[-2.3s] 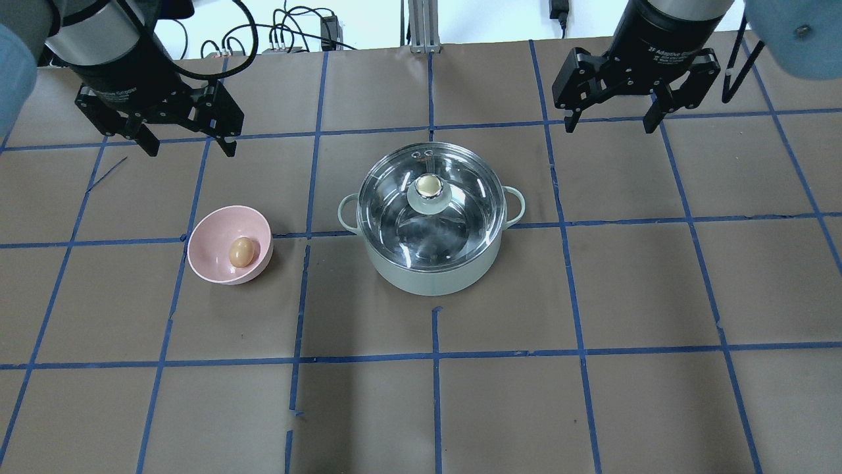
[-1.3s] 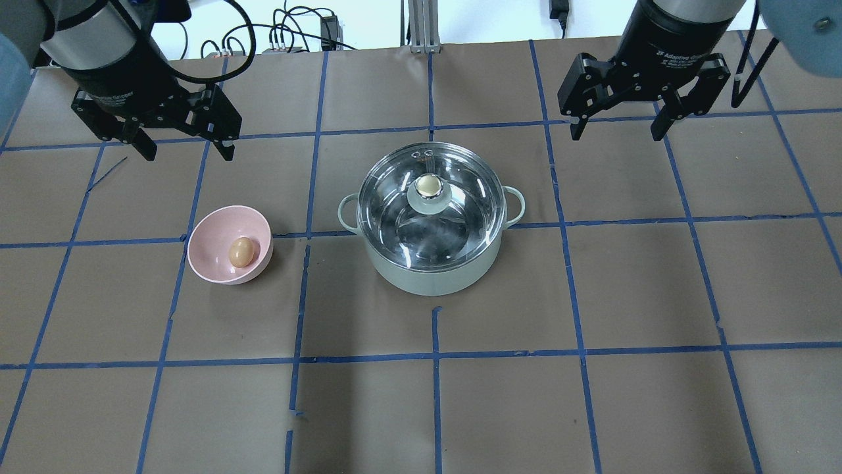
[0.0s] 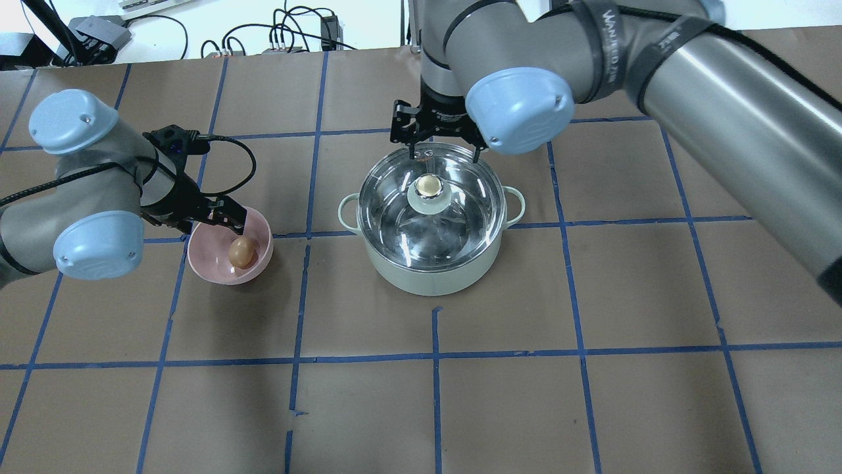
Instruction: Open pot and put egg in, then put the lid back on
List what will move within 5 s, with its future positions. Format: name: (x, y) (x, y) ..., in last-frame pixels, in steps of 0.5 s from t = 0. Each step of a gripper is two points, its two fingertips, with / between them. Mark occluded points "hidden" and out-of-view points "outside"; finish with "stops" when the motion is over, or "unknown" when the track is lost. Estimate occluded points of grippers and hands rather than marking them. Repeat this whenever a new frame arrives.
glass pot lid with knob: (432, 205) (432, 205) (432, 205) (431, 205) (431, 202) (456, 184) (532, 158) (603, 151) (614, 155) (615, 159) (617, 162)
robot's left gripper: (193, 229)/(241, 229) (197, 244)/(245, 244) (196, 245)/(244, 245) (203, 248)/(250, 247) (211, 249)/(258, 247) (212, 250)/(259, 247) (218, 250)/(262, 247) (219, 250)/(263, 247) (224, 251)/(261, 250) (233, 254)/(256, 253) (232, 251)/(255, 250)
robot's right gripper: (414, 150)/(471, 156) (395, 178)/(449, 181) (399, 186)/(448, 189) (405, 188)/(443, 190) (410, 188)/(439, 189) (418, 162)/(450, 163) (517, 131)/(555, 135) (591, 130)/(630, 133) (598, 135)/(639, 138) stops

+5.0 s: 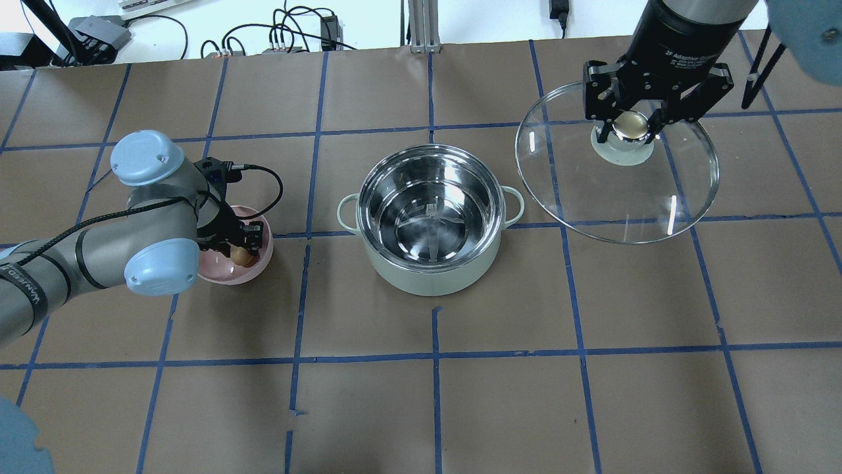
glass pot lid with knob: (617, 162) (617, 159) (617, 159) (617, 159) (617, 159) (617, 160) (617, 161) (617, 161) (614, 160) (587, 154) (487, 161)
brown egg: (243, 252) (234, 233) (250, 202) (320, 167) (377, 175) (392, 188) (392, 201) (390, 207) stops
robot's left gripper: (232, 252)/(255, 250) (224, 233)/(247, 232) (237, 194)/(261, 192) (318, 167)/(344, 165) (376, 174)/(403, 173) (384, 188)/(409, 188) (381, 199)/(406, 200) (380, 203)/(406, 204) (361, 177)/(413, 178) (288, 154)/(347, 151) (162, 159)/(232, 152)
robot's right gripper: (598, 140)/(638, 142) (597, 138)/(637, 141) (597, 137)/(638, 139) (597, 137)/(637, 139) (596, 138)/(637, 140) (597, 138)/(637, 140) (597, 140)/(637, 142) (597, 140)/(637, 142) (596, 139)/(636, 141) (580, 131)/(619, 133) (463, 137)/(496, 137)

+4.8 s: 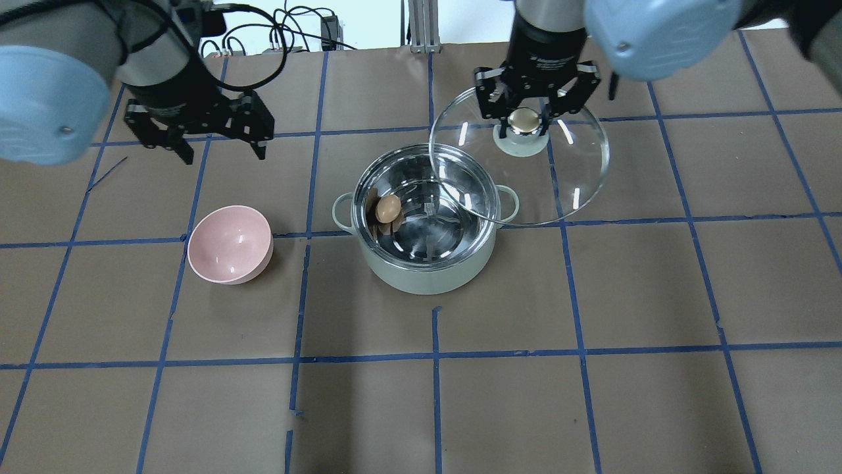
glass pot lid with knob: (520, 154) (439, 174) (421, 196) (422, 199) (424, 201) stops
robot's left gripper: (198, 158)/(263, 153) (147, 155)/(221, 147) (156, 146)/(229, 140) (144, 155)/(219, 149) stops
robot's right gripper: (504, 132)/(540, 131) (419, 153)/(450, 154) (402, 174)/(432, 176) (400, 176)/(429, 177) (402, 180)/(431, 181) (406, 186)/(435, 186) stops

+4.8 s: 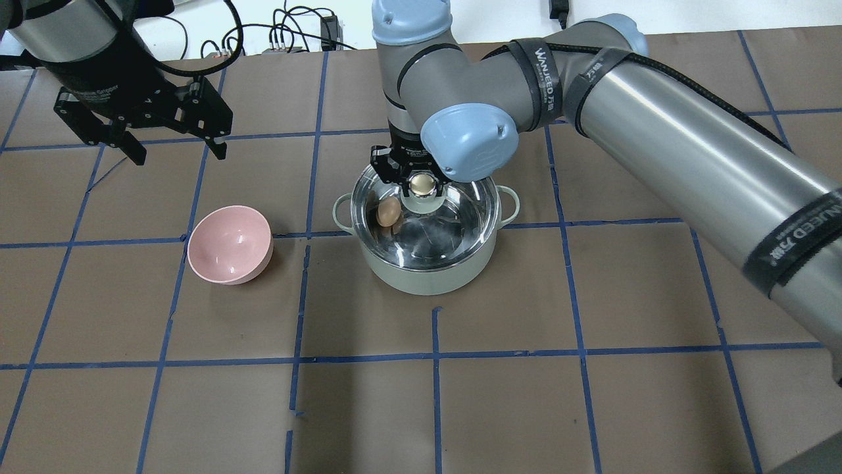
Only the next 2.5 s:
robot's right gripper: (406, 188)/(435, 189) (406, 186)/(435, 187) (407, 187)/(436, 187) (405, 186)/(442, 186) (412, 167)/(470, 168) (520, 143)/(591, 146)

